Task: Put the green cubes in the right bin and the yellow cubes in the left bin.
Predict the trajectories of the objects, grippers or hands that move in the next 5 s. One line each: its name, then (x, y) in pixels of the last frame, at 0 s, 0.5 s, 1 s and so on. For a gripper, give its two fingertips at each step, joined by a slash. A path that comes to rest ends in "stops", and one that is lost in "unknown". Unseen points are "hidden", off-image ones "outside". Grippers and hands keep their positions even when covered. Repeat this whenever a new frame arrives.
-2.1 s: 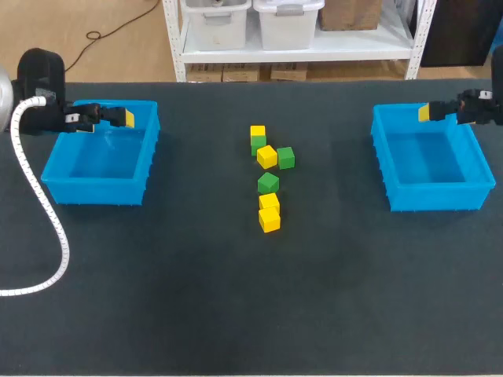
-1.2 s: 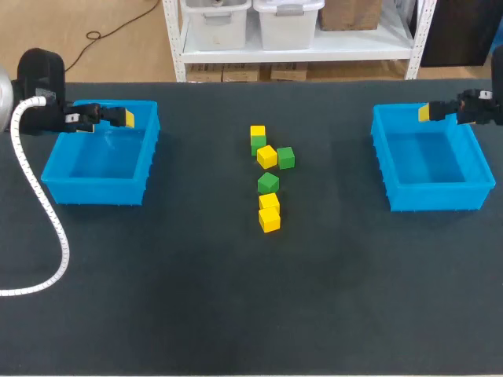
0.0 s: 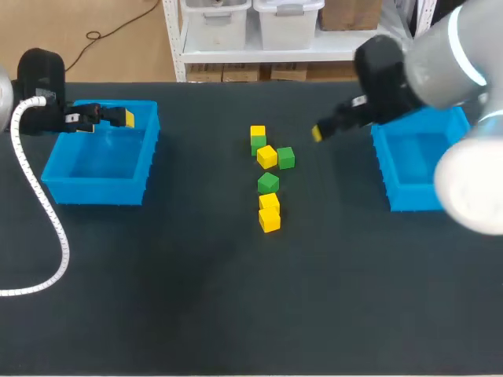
green cube: (268, 184) (268, 184) (268, 184) (268, 184) (268, 184) (270, 184) (271, 180) (287, 149) (377, 102) (419, 130) (427, 150)
robot's right gripper: (317, 137)/(356, 125) (275, 175)/(314, 155) (266, 197)/(304, 173) (257, 189)/(294, 167) (252, 188)/(290, 167) (256, 192)/(293, 171) (266, 187)/(282, 178) (260, 139)/(274, 132) (366, 99)/(383, 97) (424, 120)/(441, 121) (409, 108)/(453, 108)

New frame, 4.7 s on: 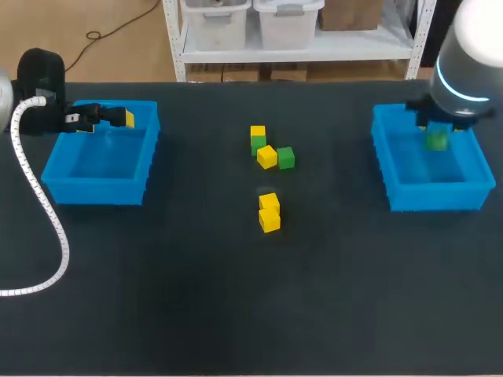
green cube: (436, 141) (420, 157) stops
robot's right gripper: (428, 126)/(453, 128) (385, 94)/(433, 86) (323, 101)/(366, 82) (308, 98)/(350, 80) (318, 89)/(358, 64) (304, 88)/(328, 48) (299, 117)/(302, 73) (297, 136)/(300, 96) (296, 153)/(296, 116) (291, 158)/(287, 123) (289, 167)/(285, 134)

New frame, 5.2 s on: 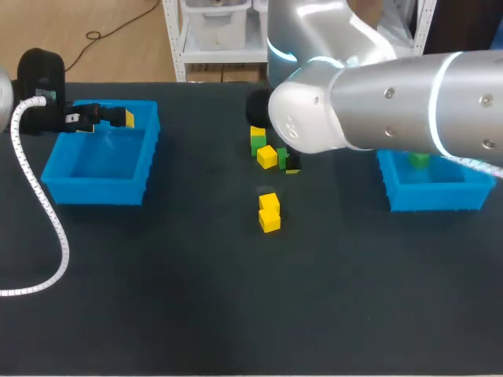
green cube: (286, 158) (287, 159) (282, 156) (325, 123) (367, 90) (402, 109) (435, 142) (455, 170) (455, 170) hidden hidden
robot's right gripper: (291, 171)/(287, 138) (291, 174)/(289, 147) (286, 162)/(286, 150) (306, 95)/(310, 82) (355, 89)/(367, 78) (421, 128)/(437, 121) (429, 147)/(446, 141) (404, 99)/(445, 79) (316, 60)/(355, 27) (241, 77)/(275, 44) (226, 99)/(262, 71)

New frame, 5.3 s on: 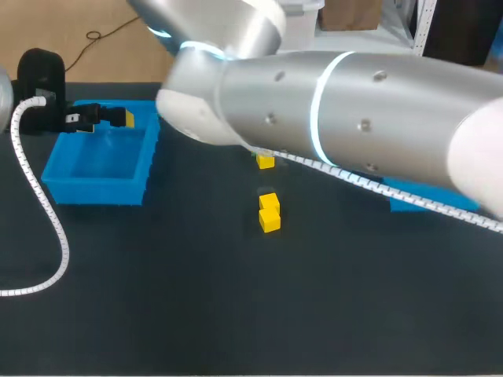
green cube: (259, 146) hidden hidden hidden hidden hidden hidden hidden hidden (368, 87) (399, 104)
robot's right gripper: (222, 111)/(263, 89) (238, 123)/(279, 108) (243, 136)/(283, 123) (241, 142)/(282, 132) (243, 151)/(283, 140) (246, 151)/(286, 142) (258, 147)/(272, 144) (261, 96)/(275, 92) (318, 64)/(334, 62) (365, 86)/(381, 87) (404, 112)/(420, 116)

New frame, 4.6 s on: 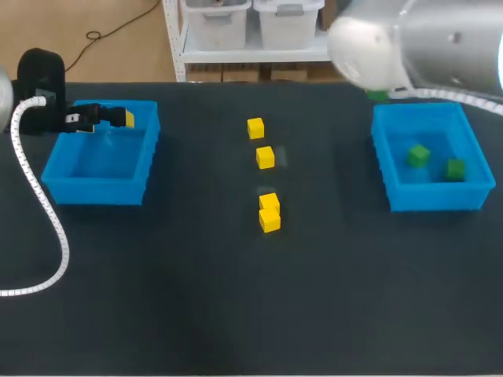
green cube: (378, 90) (404, 107) (404, 139) stops
robot's left gripper: (92, 128)/(130, 123) (92, 128)/(130, 123) (92, 128)/(130, 123) (92, 128)/(130, 123) (92, 128)/(130, 123) (109, 109)/(145, 115) (171, 79)/(198, 97) (228, 84)/(250, 102) (251, 101)/(272, 121) (253, 119)/(273, 142) (258, 127)/(277, 152)
robot's right gripper: (374, 90)/(390, 92) (407, 114)/(423, 118) (394, 107)/(428, 117) (390, 106)/(434, 120) stops

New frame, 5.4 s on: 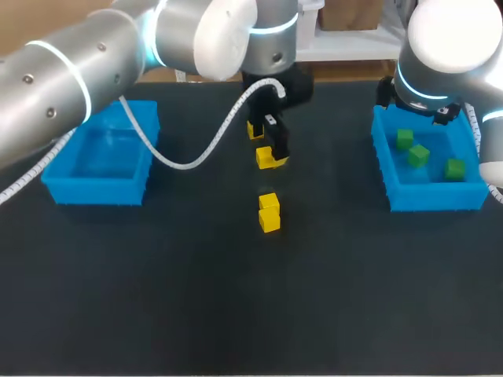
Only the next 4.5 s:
yellow cube: (265, 158) (265, 158) (265, 158) (266, 156) (224, 97) (135, 117) (98, 174) (80, 176) (80, 176) hidden
robot's left gripper: (259, 136)/(277, 163) (255, 141)/(274, 168) (258, 144)/(275, 169) (263, 152)/(269, 161) (221, 94)/(231, 103) (128, 113)/(142, 120) (90, 139)/(117, 152) (159, 95)/(193, 121) (204, 97)/(227, 126) (242, 108)/(258, 135)

